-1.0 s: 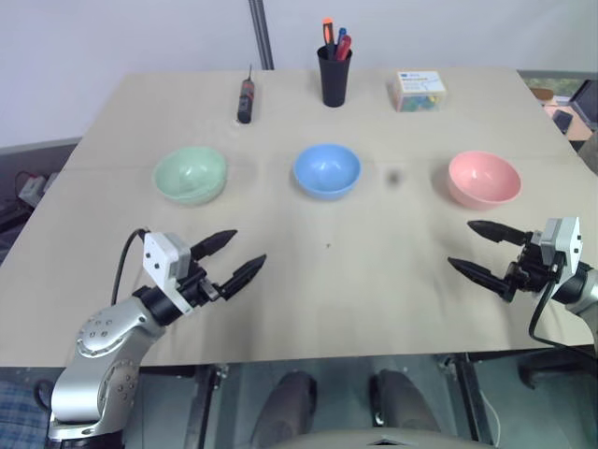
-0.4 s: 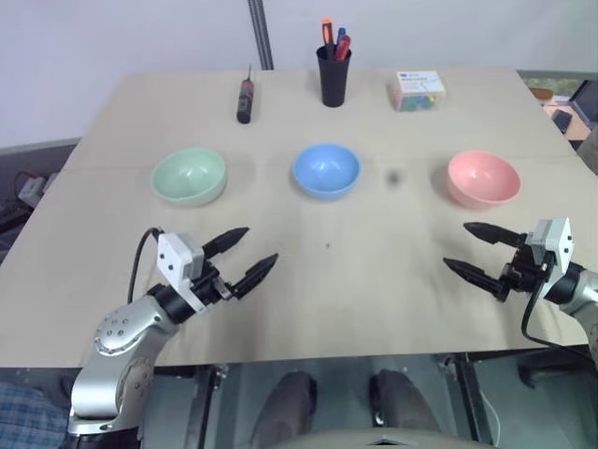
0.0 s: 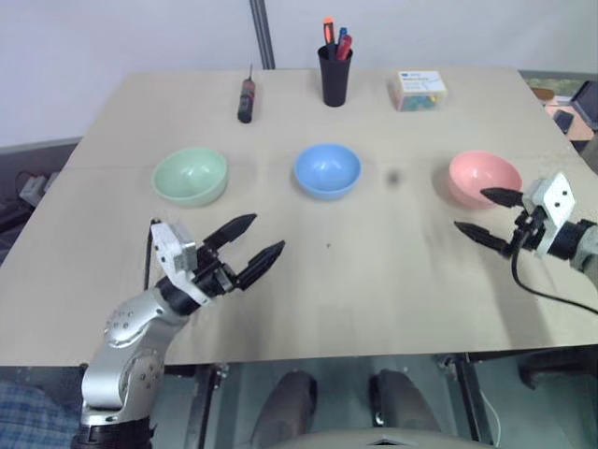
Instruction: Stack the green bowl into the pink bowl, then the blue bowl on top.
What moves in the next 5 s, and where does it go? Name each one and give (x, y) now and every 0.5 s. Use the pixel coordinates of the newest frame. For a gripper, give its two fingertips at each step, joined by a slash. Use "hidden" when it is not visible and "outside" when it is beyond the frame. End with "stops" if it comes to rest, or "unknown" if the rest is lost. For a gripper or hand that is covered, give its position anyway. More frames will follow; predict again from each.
pink bowl: (484, 180) (481, 176) (478, 173) (435, 196) (388, 220) (359, 234) (359, 234) (359, 234) (359, 234) (356, 233) (344, 227)
green bowl: (189, 177) (186, 177) (186, 177) (186, 176) (187, 175) (187, 175) (187, 175) (186, 173) (216, 172) (330, 175) (338, 221)
left gripper: (257, 214)/(285, 241) (273, 201)/(300, 232) (272, 206)/(299, 236) (260, 197)/(289, 226) (247, 188)/(277, 214) (206, 173)/(240, 193) (173, 184)/(205, 205) (195, 185)/(222, 207) (232, 189)/(242, 198) (330, 201)/(335, 219) (359, 216)/(347, 254)
right gripper: (479, 191)/(454, 222) (465, 188)/(446, 213) (466, 190)/(452, 200) (433, 190)/(420, 215) (395, 183)/(385, 228) (420, 138)/(402, 192) (452, 168)/(433, 218) (450, 168)/(430, 218) (448, 169)/(428, 219) (440, 179)/(423, 229) (441, 182)/(424, 233)

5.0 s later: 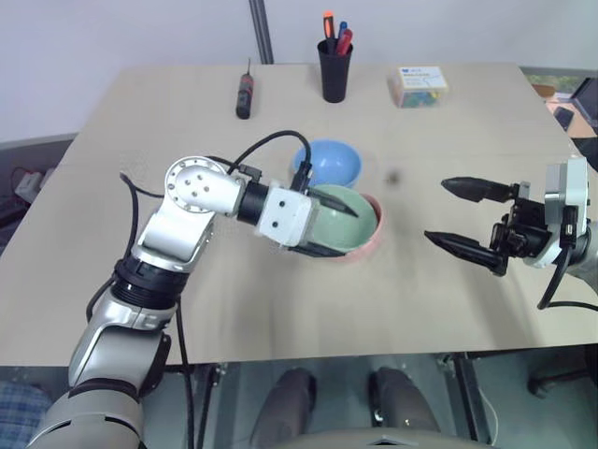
pink bowl: (344, 227) (349, 231) (362, 234) (353, 233) (346, 239) (350, 233) (349, 246) (350, 245) (355, 246) stops
green bowl: (338, 221) (342, 224) (356, 225) (349, 225) (346, 235) (350, 229) (349, 240) (351, 240) (355, 240) stops
blue bowl: (326, 170) (326, 170) (326, 170) (314, 168) (307, 169) (309, 168) (317, 155) (321, 143) (334, 145) (355, 204) (361, 231)
left gripper: (359, 216)/(347, 254) (318, 161)/(326, 215) (245, 164)/(270, 200) (194, 168)/(226, 195) (172, 187)/(207, 210) (169, 192)/(206, 213) (171, 193)/(208, 215) (196, 187)/(228, 213) (224, 178)/(250, 208) (248, 175)/(269, 208) (250, 186)/(271, 218)
right gripper: (441, 182)/(424, 233) (440, 182)/(422, 232) (403, 163)/(387, 211) (332, 128)/(320, 174) (314, 152)/(309, 195) (316, 161)/(312, 197) (318, 176)/(316, 188) (322, 171)/(318, 183) (334, 178)/(328, 191) (351, 225)/(349, 241) (385, 208)/(381, 253)

